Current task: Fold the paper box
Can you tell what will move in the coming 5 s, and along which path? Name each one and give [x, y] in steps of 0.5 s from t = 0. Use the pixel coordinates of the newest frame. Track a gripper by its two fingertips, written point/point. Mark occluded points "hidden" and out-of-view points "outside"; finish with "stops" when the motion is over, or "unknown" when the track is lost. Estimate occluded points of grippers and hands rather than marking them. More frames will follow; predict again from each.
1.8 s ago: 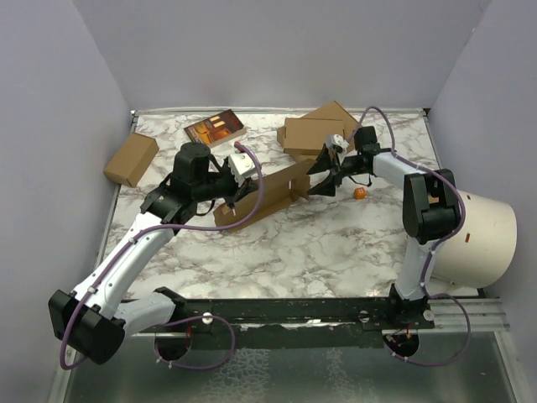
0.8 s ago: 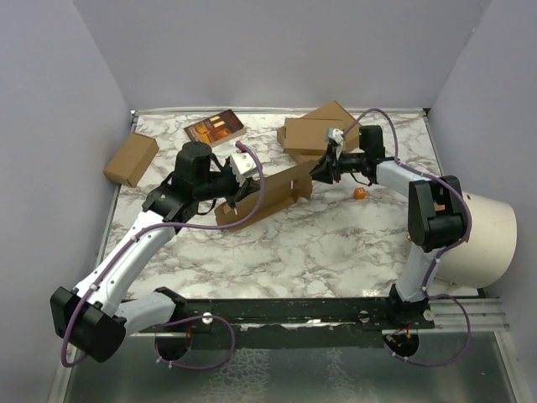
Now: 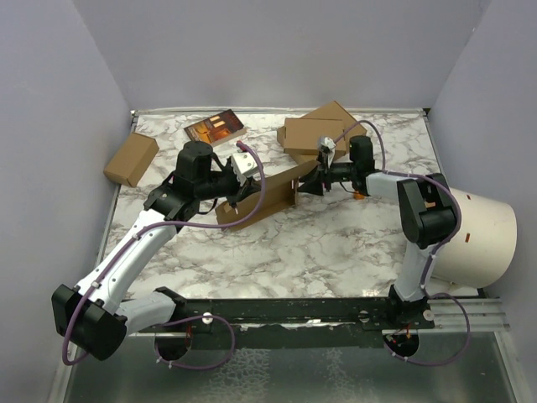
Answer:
brown cardboard box with lid flap: [263, 195] [263, 195] [263, 196] [262, 196] [264, 196] [270, 200] [277, 203] stops
robot's left gripper: [262, 188]/[262, 188] [263, 188]/[263, 188] [263, 188]/[263, 188] [261, 186]/[261, 186] [256, 175]/[259, 178] [237, 163]/[254, 174] [236, 165]/[253, 175] [240, 170]/[251, 176] [246, 179]/[246, 179] stops
robot's right gripper: [297, 189]/[298, 181] [295, 191]/[295, 185] [293, 188]/[294, 184] [292, 185]/[293, 183] [292, 179]/[292, 177] [297, 177]/[297, 176] [304, 185]/[305, 184] [302, 184]/[303, 183] [301, 186]/[302, 185] [302, 193]/[304, 190] [303, 193]/[304, 192]

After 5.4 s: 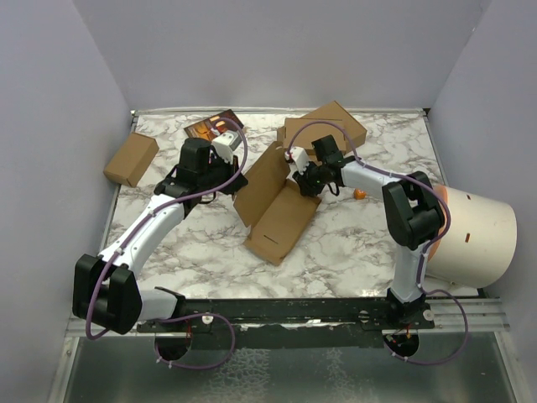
brown cardboard box with lid flap: [276, 204] [275, 203] [275, 202] [276, 201] [275, 201] [275, 201] [276, 201] [278, 204] [280, 208] [285, 215] [288, 218]
robot's left gripper: [246, 180]/[246, 180] [246, 180]/[246, 180] [246, 180]/[246, 180] [247, 179]/[247, 179] [247, 179]/[247, 179] [247, 179]/[247, 179] [247, 180]/[247, 180] [252, 177]/[252, 177] [260, 173]/[260, 173] [267, 185]/[267, 185] [270, 187]/[270, 187]
robot's right gripper: [303, 193]/[306, 188] [301, 194]/[304, 188] [301, 190]/[303, 186] [301, 187]/[304, 183] [307, 185]/[311, 179] [308, 193]/[311, 187] [309, 189]/[310, 189] [314, 186]/[320, 175] [322, 170]/[328, 142] [330, 196]/[332, 169] [320, 193]/[319, 178]

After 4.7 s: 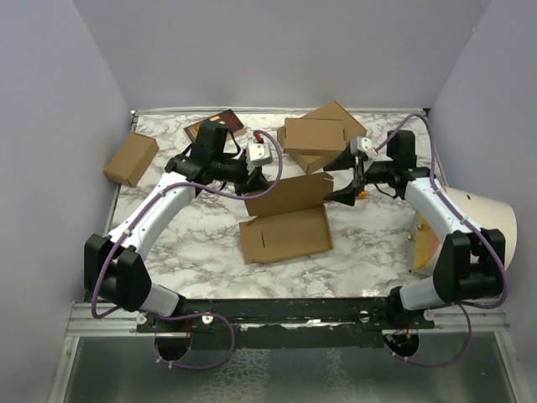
robot's left gripper: [270, 186]/[270, 186] [270, 187]/[270, 187] [263, 182]/[265, 186] [233, 198]/[235, 198] [244, 208]/[244, 208] [249, 216]/[250, 216] [257, 220]/[257, 220] [260, 221]/[260, 221] [248, 220]/[250, 220] [248, 224]/[248, 224] [256, 222]/[256, 222]
robot's right gripper: [324, 196]/[324, 169] [317, 191]/[317, 183] [316, 188]/[316, 187] stops

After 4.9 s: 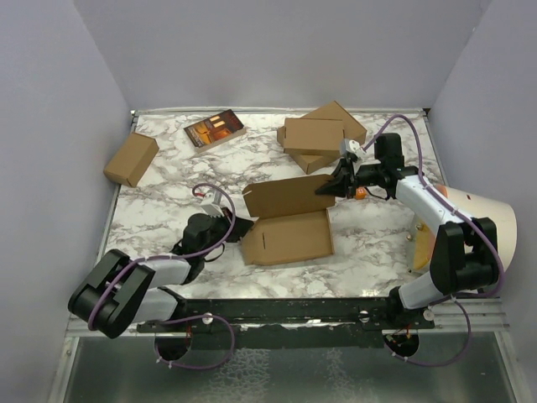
brown cardboard box with lid flap: [289, 220] [289, 220] [289, 219] [291, 219] [292, 218] [293, 217] [295, 215] stops
robot's left gripper: [253, 221]/[253, 221] [260, 222]/[260, 222] [261, 221]/[261, 221] [264, 221]/[264, 221] [267, 219]/[267, 219] [264, 220]/[265, 220] [250, 228]/[256, 228] [255, 255]/[255, 255] [259, 261]/[259, 261] [269, 246]/[269, 246] [279, 246]/[279, 246]

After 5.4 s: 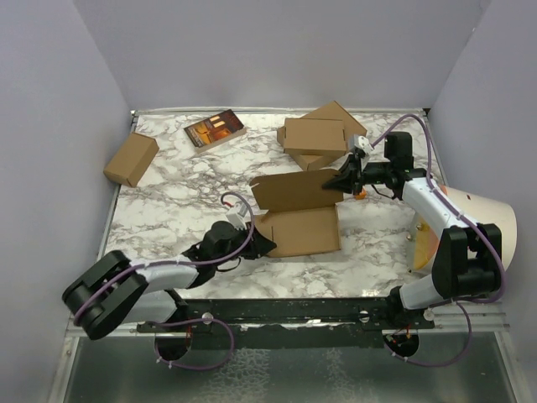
robot's left gripper: [274, 244]/[275, 244] [241, 231]/[251, 231] [246, 235]/[254, 234] [251, 235]/[256, 234] [254, 235]/[255, 235] [256, 232]/[256, 232] [258, 231]/[258, 231] [264, 232]/[264, 232] [268, 232]/[269, 232] [268, 231]/[273, 231] [269, 232]/[274, 232]

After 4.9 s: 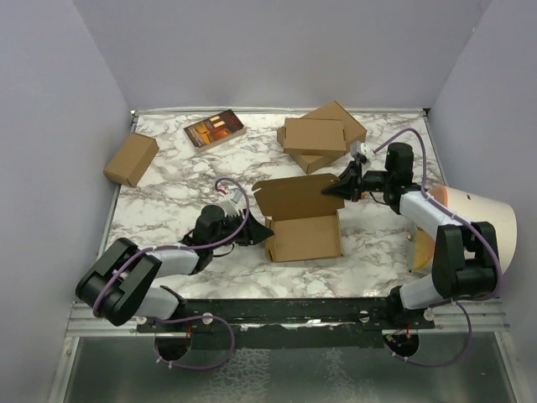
robot's left gripper: [267, 232]/[273, 232] [272, 232]/[274, 232] [274, 231]/[276, 231] [273, 235]/[273, 235] [272, 238]/[273, 237] [272, 240]/[277, 238] [276, 240]/[281, 238] [274, 238]/[280, 238] [274, 231]/[274, 231] [258, 223]/[259, 223] [256, 231]/[262, 232]
robot's right gripper: [322, 190]/[322, 189] [322, 190]/[322, 190] [322, 191]/[322, 190] [322, 192]/[322, 191] [322, 192]/[322, 191] [322, 192]/[322, 191] [322, 192]/[322, 191] [322, 192]/[322, 191] [322, 191]/[322, 190] [316, 197]/[317, 196] [312, 196]/[313, 195]

